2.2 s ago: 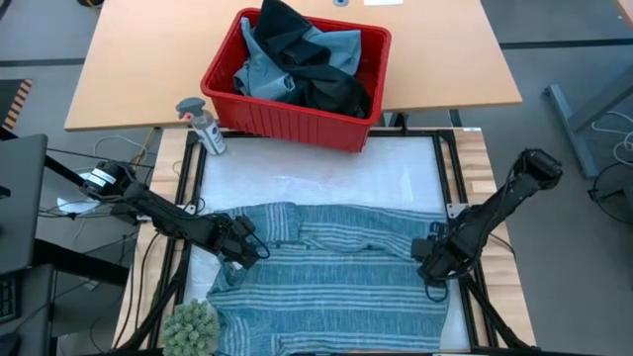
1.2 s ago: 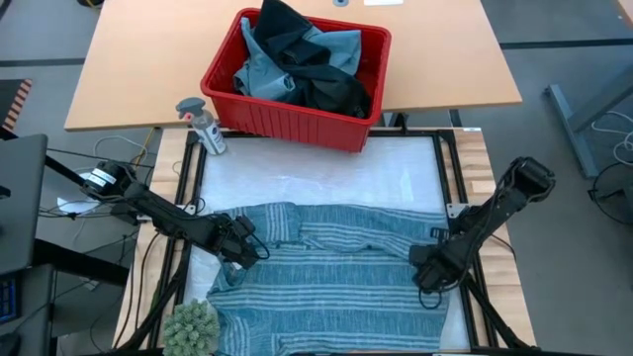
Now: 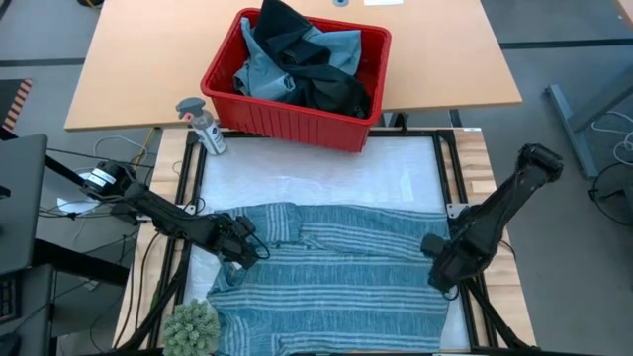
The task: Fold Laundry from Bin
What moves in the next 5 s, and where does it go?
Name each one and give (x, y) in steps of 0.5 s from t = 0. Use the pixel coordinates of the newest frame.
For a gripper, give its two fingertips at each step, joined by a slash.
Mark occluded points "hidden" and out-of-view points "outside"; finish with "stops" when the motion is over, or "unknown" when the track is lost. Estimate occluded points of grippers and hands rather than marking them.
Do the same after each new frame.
blue striped shirt: (324, 282) (324, 282) (324, 282) (324, 282) (324, 282) (323, 275) (321, 259) (316, 251) (316, 251) (319, 255) (321, 257)
robot's left gripper: (240, 235)/(248, 247) (240, 236)/(248, 247) (240, 236)/(248, 248) (240, 235)/(247, 248) (239, 236)/(246, 248) (243, 236)/(251, 247) (243, 214)/(252, 225) (247, 201)/(256, 213) (251, 199)/(262, 207) (263, 221)/(271, 231) (255, 210)/(264, 220)
robot's right gripper: (436, 266)/(439, 261) (412, 238)/(412, 238) (415, 231)/(415, 231) (429, 222)/(430, 222) (404, 233)/(404, 233) (406, 226)/(406, 226) (402, 207)/(403, 207) (395, 199)/(397, 197) (385, 200)/(387, 197) (385, 199)/(387, 196) (380, 197)/(382, 195)

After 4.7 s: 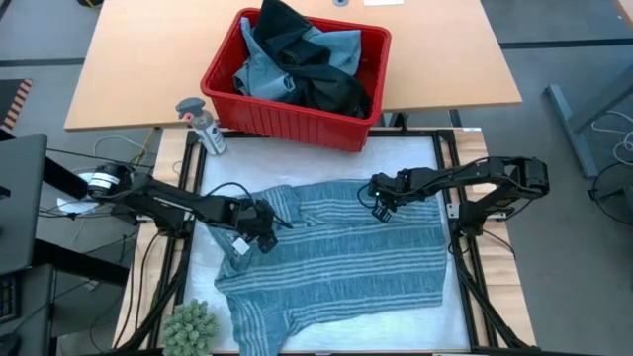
robot's left gripper: (267, 221)/(274, 232) (261, 199)/(271, 208) (273, 218)/(280, 225) (284, 217)/(288, 223) (280, 220)/(282, 222) (285, 223)/(285, 223) (281, 221)/(281, 221) (274, 226)/(274, 226) (272, 220)/(272, 220) (262, 220)/(262, 220) (255, 219)/(255, 219)
robot's right gripper: (384, 199)/(386, 196) (379, 197)/(382, 195) (379, 197)/(381, 194) (378, 197)/(380, 195) (378, 197)/(380, 195) (379, 197)/(381, 194) (378, 198)/(380, 195) (378, 198)/(380, 195) (375, 199)/(376, 196) (372, 200)/(372, 200) (383, 202)/(383, 202)

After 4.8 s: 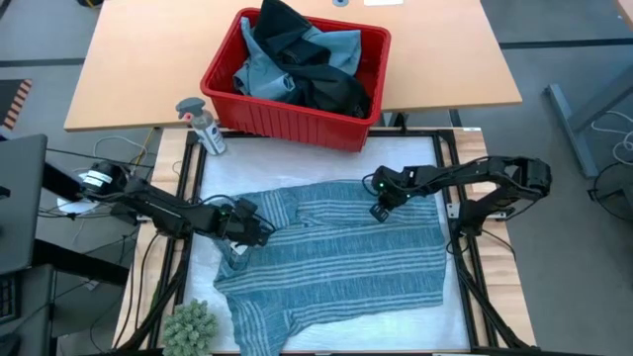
blue striped shirt: (321, 257) (320, 247) (319, 241) stops
robot's left gripper: (260, 221)/(260, 221) (256, 209)/(256, 209) (263, 189)/(263, 189) (278, 224)/(278, 224) (274, 299)/(274, 299) (254, 350)/(254, 353) (260, 340)/outside (250, 354)/outside outside (256, 344)/(251, 354) (255, 347)/(255, 348)
robot's right gripper: (381, 204)/(381, 204) (383, 195)/(383, 194) (379, 185)/(379, 185) (386, 218)/(386, 216) (428, 278)/(425, 273) (429, 295)/(424, 278) (420, 304)/(415, 286) stops

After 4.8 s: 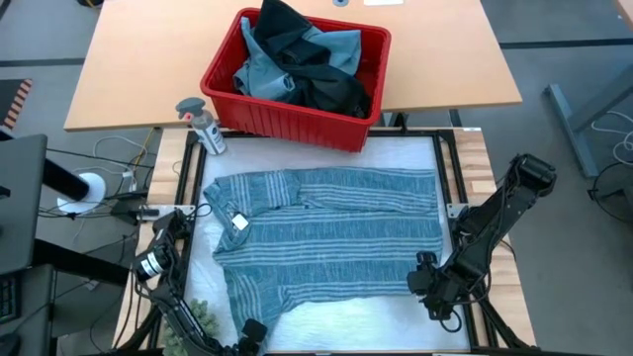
blue striped shirt: (319, 241) (319, 241) (321, 242) (321, 243) (321, 240) (321, 234) (322, 227) (323, 223) (324, 219) stops
robot's left gripper: (255, 346)/(253, 349) (255, 347)/(255, 347) (255, 339)/(255, 339) (254, 315)/(254, 315) (262, 279)/(262, 279) (272, 260)/(272, 260) (278, 220)/(278, 220) (267, 211)/(267, 211) (258, 195)/(258, 195) (254, 183)/(254, 183) (243, 184)/(243, 184)
robot's right gripper: (420, 304)/(416, 286) (419, 302)/(417, 287) (417, 299)/(417, 299) (417, 298)/(417, 298) (417, 279)/(417, 278) (419, 261)/(419, 260) (416, 242)/(416, 242) (413, 228)/(413, 228) (417, 223)/(417, 223) (416, 217)/(416, 216) (413, 216)/(414, 214)

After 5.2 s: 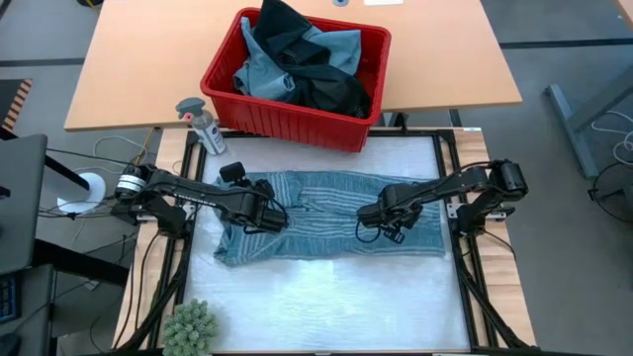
robot's left gripper: (242, 181)/(242, 181) (250, 175)/(251, 177) (249, 180)/(254, 190) (240, 250)/(243, 262) (228, 255)/(236, 266) (220, 258)/(229, 265) (225, 257)/(234, 264) (231, 260)/(231, 261) (231, 262)/(231, 262) (216, 251)/(216, 251) (219, 257)/(219, 257)
robot's right gripper: (412, 217)/(414, 213) (409, 221)/(414, 211) (387, 243)/(390, 233) (404, 264)/(403, 251) (404, 269)/(406, 254) (403, 267)/(405, 253) (398, 261)/(402, 248) (393, 248)/(394, 247) (391, 258)/(391, 257) (396, 266)/(396, 266) (403, 272)/(403, 270)

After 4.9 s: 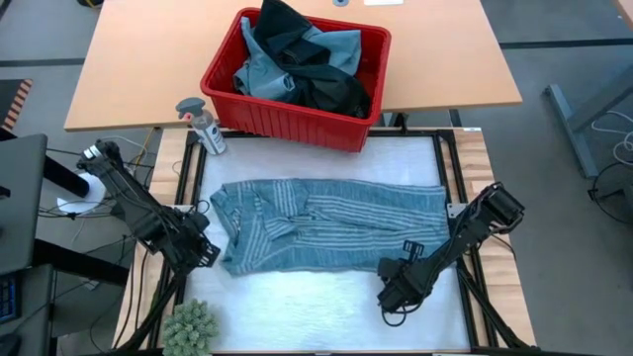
blue striped shirt: (328, 226) (328, 226) (328, 226) (328, 226) (328, 226) (328, 226) (327, 234) (326, 237) stops
robot's left gripper: (208, 249)/(208, 249) (236, 281)/(236, 282) (235, 285)/(236, 291) (229, 263)/(235, 277) (231, 265)/(238, 278) (235, 272)/(236, 273) (232, 287)/(232, 287) (222, 282)/(222, 282) (232, 280)/(232, 281) (244, 256)/(248, 264) (231, 249)/(235, 257)
robot's right gripper: (402, 271)/(402, 270) (404, 271)/(404, 269) (402, 272)/(403, 268) (401, 273)/(403, 268) (401, 273)/(403, 268) (401, 273)/(403, 268) (403, 275)/(404, 270) (406, 278)/(408, 273) (406, 278)/(406, 273) (380, 267)/(381, 261) (314, 251)/(313, 235)

